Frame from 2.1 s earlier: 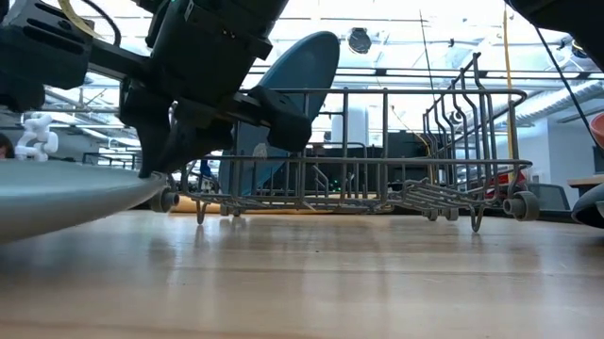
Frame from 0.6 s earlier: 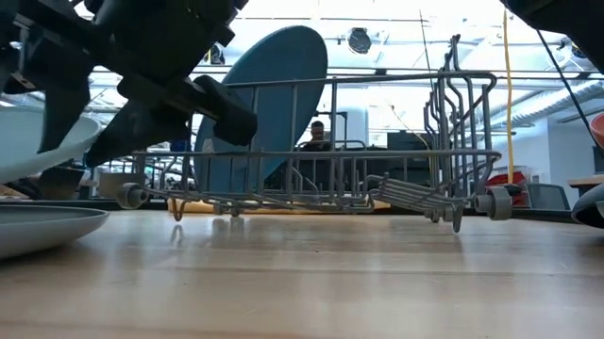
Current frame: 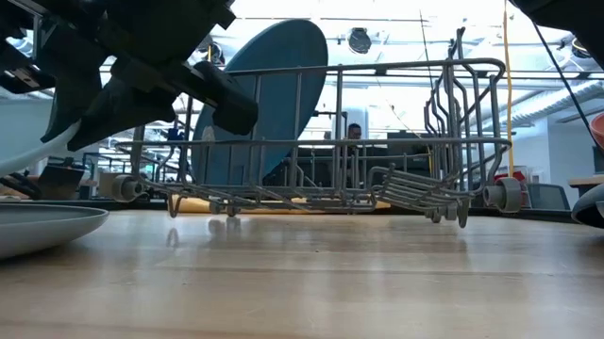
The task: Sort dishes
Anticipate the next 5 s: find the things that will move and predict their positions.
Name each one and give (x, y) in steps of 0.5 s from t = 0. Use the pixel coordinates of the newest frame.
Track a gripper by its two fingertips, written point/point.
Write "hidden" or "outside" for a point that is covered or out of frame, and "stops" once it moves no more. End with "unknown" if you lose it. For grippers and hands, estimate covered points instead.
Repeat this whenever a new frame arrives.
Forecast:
blue plate: (259, 109) (257, 107) (257, 107) (254, 105) (253, 103) (254, 102) (255, 101) (255, 101) (255, 101) (239, 96) (211, 94)
pale green plate: (0, 137) (0, 122) (0, 122) (0, 87) (8, 56) (22, 43) (33, 33) hidden hidden hidden hidden
robot's left gripper: outside outside outside outside (5, 25)/(5, 25) outside outside outside outside outside outside
robot's right gripper: (69, 140)/(74, 142) (59, 127)/(62, 127) (60, 128)/(63, 128) outside/(77, 133) outside/(66, 137) outside outside outside outside (288, 66)/(288, 66) (222, 50)/(222, 50)

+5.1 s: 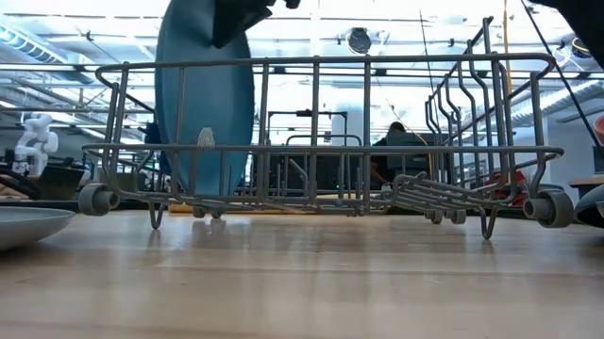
grey wire dish rack: (324, 140) (324, 140) (324, 140) (324, 140) (324, 140) (324, 140) (318, 140) (312, 140) (304, 140) (298, 140) (298, 140)
blue plate: (205, 93) (197, 92) (195, 93) (194, 93) (194, 94) (193, 94) (187, 94) (179, 93) (173, 93) (180, 94) (180, 94)
pale green plate: hidden hidden hidden hidden hidden hidden hidden hidden (243, 0) (267, 0) (278, 4)
robot's right gripper: (213, 48)/(213, 48) (201, 44)/(201, 44) (188, 33)/(188, 33) (204, 24)/(204, 24) (228, 12)/(228, 12) outside outside outside outside outside outside

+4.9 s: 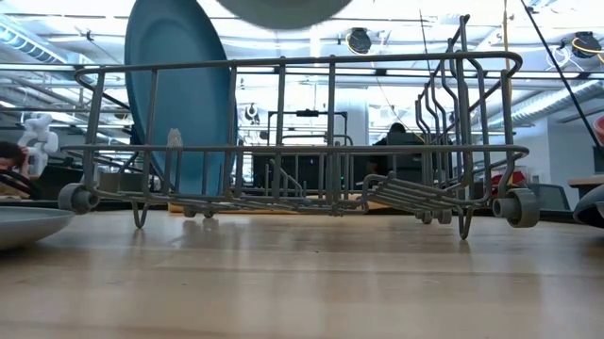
grey wire dish rack: (298, 140) (298, 140) (298, 140) (298, 140) (274, 141) (248, 142) (238, 142) (237, 142) (229, 142) (216, 142) (210, 142)
blue plate: (180, 94) (180, 94) (180, 94) (180, 94) (159, 94) (138, 93) (131, 93) (130, 93) (123, 93) (111, 93) (106, 93)
pale green plate: (283, 0) (260, 19) (237, 39) (213, 58) (191, 75) (176, 85) (178, 75) (174, 69) (168, 89) (156, 94) (146, 94)
robot's right gripper: outside outside outside (249, 1)/(249, 1) (245, 45)/(244, 45) (223, 49)/(223, 49) (216, 29)/(216, 28) (212, 20)/(211, 20) (210, 61)/(209, 61) (197, 61)/(191, 51) (189, 40)/(188, 28)

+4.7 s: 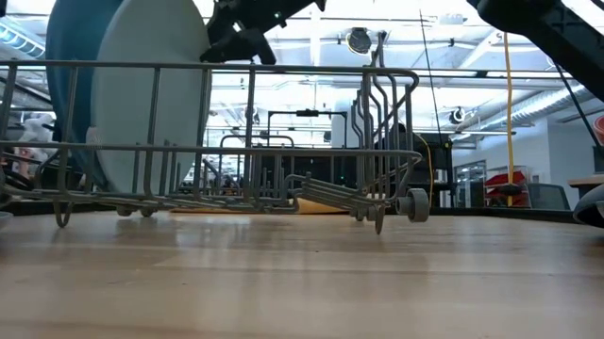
pale green plate: (151, 94) (143, 93) (136, 94) (131, 94) stops
robot's right gripper: (199, 61)/(193, 48) (189, 41)/(189, 30) (193, 64)/(188, 49) (221, 51)/(213, 41) outside outside outside outside outside outside outside

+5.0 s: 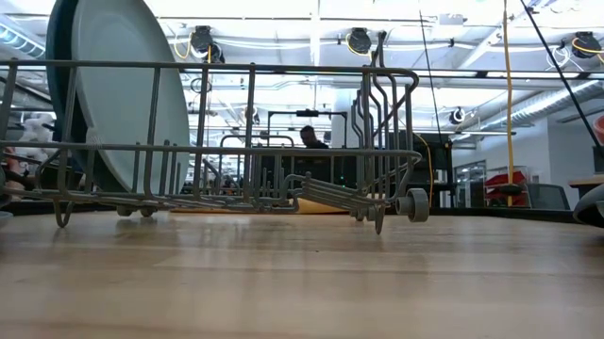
blue plate: (106, 93) (106, 93) (106, 93) (106, 93) (113, 95) (118, 96) (121, 97) (125, 98) hidden (126, 98) (126, 98)
pale green plate: (130, 94) (130, 94) (130, 94) (130, 94) (136, 96) (140, 97) (143, 97) stops
grey plate: (0, 228) (0, 228) (0, 228) (0, 228) (0, 219) (3, 184) (6, 143) (9, 102) (20, 87) (23, 65) (52, 13)

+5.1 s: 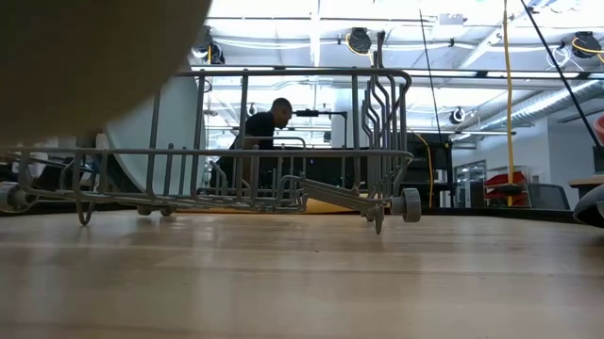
grey plate: (61, 0) hidden hidden (224, 14) (213, 43) (207, 70) (197, 90) (187, 95) (177, 96) (166, 97) (162, 98)
robot's right gripper: outside outside outside outside outside outside (194, 1)/(195, 2) (166, 19)/(174, 26) outside/(163, 25) outside outside

